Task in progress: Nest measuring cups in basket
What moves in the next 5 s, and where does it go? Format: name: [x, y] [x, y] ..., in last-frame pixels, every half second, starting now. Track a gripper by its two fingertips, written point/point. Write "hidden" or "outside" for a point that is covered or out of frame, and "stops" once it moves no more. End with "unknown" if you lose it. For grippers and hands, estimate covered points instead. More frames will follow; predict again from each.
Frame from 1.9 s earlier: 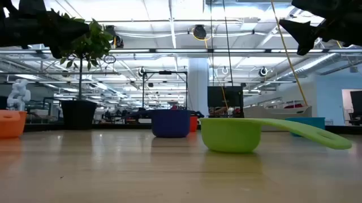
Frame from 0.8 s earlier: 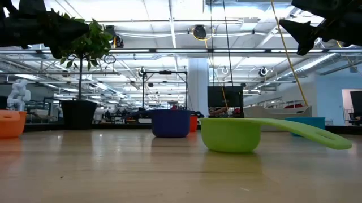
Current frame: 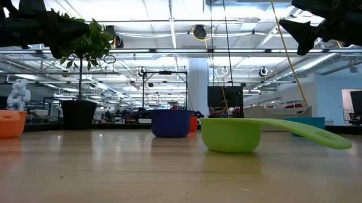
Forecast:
robot's left gripper: [90, 29]/[90, 26] [90, 28]/[90, 26] [90, 28]/[90, 26] [85, 3]/outside [67, 28]/[67, 23] [25, 65]/[27, 64] [26, 94]/[31, 94] [16, 101]/[23, 102] [20, 102]/[29, 102] [19, 102]/[29, 102] [11, 126]/[21, 127]
robot's right gripper: [290, 9]/[279, 26] [290, 9]/[280, 24] [291, 7]/[280, 22] [291, 3]/[281, 20] outside/[282, 15] [291, 3]/[281, 18] [289, 11]/[279, 26] [288, 19]/[278, 33] [287, 21]/[278, 34] [287, 29]/[277, 40] [287, 29]/[277, 40]

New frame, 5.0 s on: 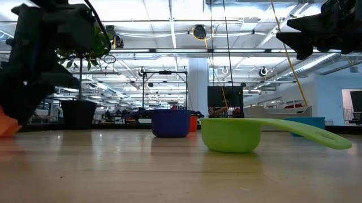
orange measuring cup: [3, 123] [9, 123] [45, 121] [107, 112] [123, 116] [143, 91] [156, 96] [164, 102] [165, 109] [166, 116] [166, 118]
robot's left gripper: [11, 126]/[21, 127] [10, 132]/[17, 134] [58, 116]/[58, 116] [117, 104]/[117, 104] [129, 117]/[129, 117] [151, 78]/[151, 78] [155, 81]/[154, 81] [160, 96]/[159, 96] [165, 92]/[158, 96] [172, 83]/[174, 85] [190, 67]/[193, 67]
robot's right gripper: [287, 29]/[277, 40] [287, 29]/[277, 39] [288, 16]/[279, 29] [290, 9]/[280, 24] [291, 5]/[280, 21] [289, 10]/[279, 25] [289, 12]/[279, 27] stops

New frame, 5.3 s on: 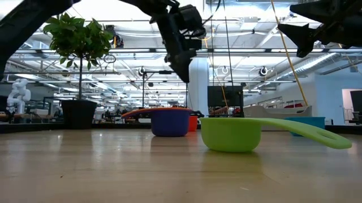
red measuring cup: [186, 123] [186, 123] [186, 123] [186, 123] [183, 122] [180, 92] [184, 69] [178, 81] [171, 93] [166, 105] [167, 116]
robot's left gripper: [187, 83]/[188, 84] [183, 87]/[186, 88] [182, 101]/[186, 103] [188, 114]/[191, 117] [185, 125]/[185, 125] [181, 92]/[181, 92] [187, 72]/[187, 72] [176, 72]/[176, 72] [164, 97]/[164, 97] [167, 99]/[163, 98] [163, 99]/[158, 97]
robot's right gripper: [288, 15]/[278, 31] [287, 22]/[277, 37] [289, 28]/[278, 44] [288, 37]/[277, 52] [287, 42]/[277, 56] [287, 41]/[277, 56] [287, 37]/[277, 52] stops

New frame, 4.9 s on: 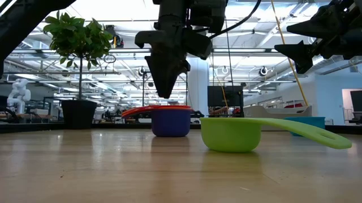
orange measuring cup: [167, 118] [167, 118] [167, 118] [167, 118] [168, 118] [170, 118] [173, 118] stops
red measuring cup: [167, 116] [167, 116] [167, 116] [167, 116] [168, 116] [170, 116] [173, 116] stops
dark blue measuring cup: [167, 122] [167, 122] [167, 122] [167, 122] [169, 122] [171, 122] [174, 122] stops
robot's left gripper: [166, 99]/[161, 97] [157, 96]/[152, 94] [164, 94]/[159, 93] [130, 126]/[125, 127] [134, 118]/[129, 119] [140, 110]/[136, 111] [145, 111]/[142, 112] [154, 107]/[152, 110] [150, 116]/[147, 114] [166, 114]/[164, 116] [150, 132]/[146, 132]

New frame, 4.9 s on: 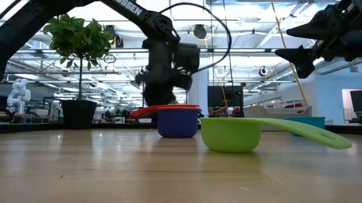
teal measuring cup: [305, 126] [305, 126] [305, 126] [305, 126] [305, 126] [305, 126] [305, 126] [305, 126] [305, 126] [275, 121] [240, 92]
robot's left gripper: [158, 127]/[154, 126] [135, 132]/[131, 128] [134, 128]/[130, 129] [182, 60]/[182, 58] [176, 30]/[176, 25] [148, 36]/[147, 30] [138, 52]/[137, 48] [135, 55]/[134, 52] stops
robot's right gripper: [287, 40]/[278, 58] [287, 41]/[278, 59] [287, 40]/[277, 57] [284, 24]/[275, 44] [277, 50]/[275, 61] [264, 59]/[264, 65] [273, 91]/[276, 96] [291, 106]/[297, 109] [296, 120]/[302, 122] [267, 107]/[268, 107] [243, 72]/[243, 72]

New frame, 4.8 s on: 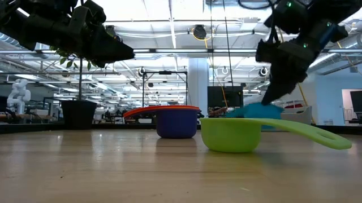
orange measuring cup: [173, 119] [173, 119] [173, 119] [173, 119] [173, 119] [177, 119] [180, 119] stops
red measuring cup: [173, 116] [173, 116] [173, 116] [173, 116] [173, 116] [177, 116] [180, 116] stops
dark blue measuring cup: [173, 122] [173, 122] [173, 122] [173, 122] [174, 122] [177, 123] [181, 123] stops
teal measuring cup: [260, 115] [211, 57] [173, 60] [171, 78] [173, 92] [178, 103] [180, 113] stops
green measuring cup: [249, 134] [249, 134] [249, 134] [249, 134] [249, 134] [249, 134] [249, 134] [249, 134] [246, 134] [240, 133] [234, 133]
robot's left gripper: [135, 56]/[134, 51] [135, 55]/[135, 50] [137, 50]/[136, 44] [137, 47]/[137, 41] [137, 47]/[137, 41] [137, 49]/[136, 43] [136, 50]/[136, 44] [136, 52]/[136, 46] [130, 46]/[127, 36] [111, 30]/[103, 15] [100, 22]/[89, 6]
robot's right gripper: [262, 100]/[262, 100] [220, 48]/[220, 48] [186, 54]/[186, 54] [188, 83]/[188, 83] [184, 83]/[184, 83] [196, 95]/[193, 94] [192, 90]/[188, 90] [240, 72]/[231, 82] [237, 52]/[217, 54] [260, 109]/[233, 99] [213, 73]/[199, 70]

